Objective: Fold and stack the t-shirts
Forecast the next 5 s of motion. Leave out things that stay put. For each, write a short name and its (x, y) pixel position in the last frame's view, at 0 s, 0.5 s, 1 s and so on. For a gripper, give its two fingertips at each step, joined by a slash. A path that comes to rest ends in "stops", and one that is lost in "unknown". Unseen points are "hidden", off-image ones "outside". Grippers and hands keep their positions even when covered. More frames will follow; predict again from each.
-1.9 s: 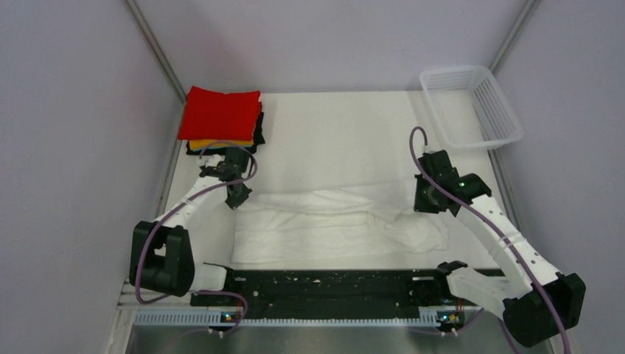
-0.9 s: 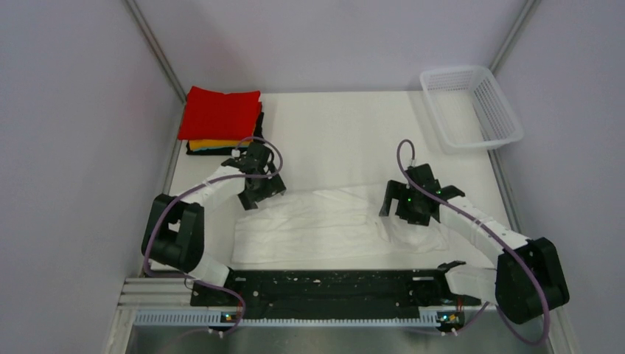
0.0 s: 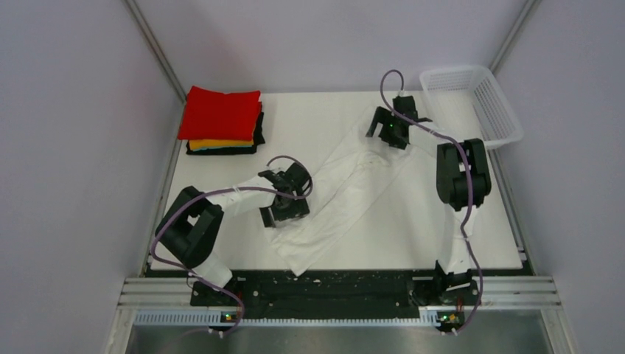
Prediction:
white t-shirt: (339, 195) (340, 185) (337, 185) (335, 187) (335, 187) (334, 187) (333, 188) (331, 192) (329, 200) (329, 184) (328, 173)
robot's left gripper: (275, 226)/(301, 217) (295, 232)/(321, 223) (301, 244)/(328, 234) (271, 247)/(297, 236) (283, 250)/(301, 246) (298, 245)/(302, 244) (295, 254)/(295, 254) (293, 263)/(293, 263) (290, 274)/(290, 274) (296, 243)/(296, 243) (298, 184)/(298, 184)
robot's right gripper: (367, 136)/(389, 145) (344, 115)/(364, 122) (320, 113)/(339, 119) (356, 108)/(382, 114) (358, 236)/(382, 242) (347, 260)/(371, 264) (351, 259)/(360, 262) (350, 272)/(358, 274) (356, 278)/(356, 278) (354, 249)/(354, 249) (355, 193)/(355, 193)

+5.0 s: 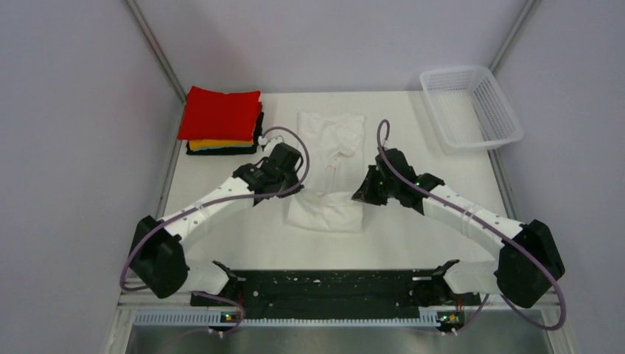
white t-shirt: (328, 173) (328, 169) (328, 166) (328, 165) (328, 165) (328, 165) (328, 165) (329, 164) (329, 163) (332, 176) (333, 185)
robot's left gripper: (298, 188)/(298, 188) (299, 168)/(299, 168) (293, 166)/(308, 162) (276, 176)/(302, 168) (257, 211)/(282, 199) (258, 217)/(283, 204) (277, 213)/(293, 206) (293, 209)/(293, 209) (294, 209)/(294, 209) (290, 216)/(290, 216) (286, 240)/(286, 240)
robot's right gripper: (355, 197)/(355, 197) (357, 176)/(357, 176) (350, 168)/(362, 173) (342, 169)/(363, 177) (307, 181)/(328, 184) (316, 145)/(338, 149) (352, 176)/(377, 181) (354, 210)/(371, 215) (353, 214)/(360, 217) (360, 224)/(360, 224) (365, 249)/(365, 249)

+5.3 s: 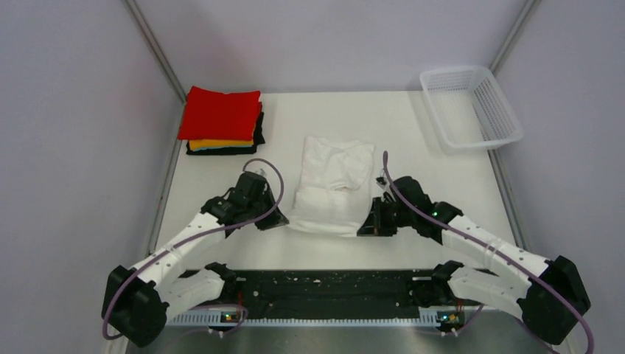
white t-shirt: (333, 187) (334, 177) (334, 166) (336, 156) (340, 153) (341, 153) (340, 154) (333, 163) (323, 176) stops
robot's left gripper: (287, 222)/(287, 222) (291, 183)/(291, 183) (296, 135)/(296, 135) (307, 123)/(307, 123) (313, 121)/(321, 118) (307, 122)/(327, 114) (312, 158)/(331, 149) (306, 174)/(324, 166) (283, 184)/(306, 175) (282, 177)/(299, 170) (299, 173)/(299, 173)
robot's right gripper: (359, 232)/(360, 232) (363, 187)/(364, 187) (369, 153)/(369, 153) (373, 145)/(373, 145) (373, 134)/(380, 138) (365, 123)/(381, 131) (344, 154)/(356, 163) (348, 172)/(360, 181) (359, 162)/(376, 166) (367, 163)/(385, 169) (375, 165)/(394, 170)

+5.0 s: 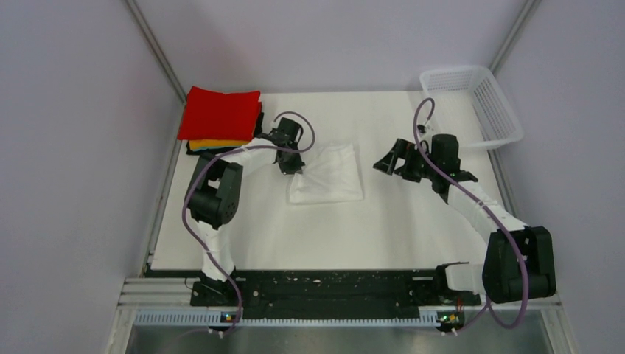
white t-shirt: (327, 175) (310, 163) (288, 137) (264, 111) (257, 95) (245, 88) (232, 98) (227, 107) (223, 109) stops
robot's left gripper: (299, 173)/(299, 173) (284, 155)/(285, 155) (268, 117)/(268, 117) (253, 95)/(253, 95) (249, 74)/(249, 74) (234, 67)/(235, 67) (214, 84)/(214, 84) (199, 97)/(199, 97) (197, 107)/(198, 107) (167, 112)/(191, 104) (209, 122)/(235, 108)
robot's right gripper: (375, 165)/(394, 170) (382, 165)/(403, 170) (388, 163)/(411, 167) (392, 161)/(416, 165) (394, 161)/(419, 166) (397, 163)/(423, 168) (399, 168)/(425, 174) (401, 171)/(428, 177) (401, 170)/(428, 176) (402, 168)/(428, 175) (411, 160)/(438, 168)

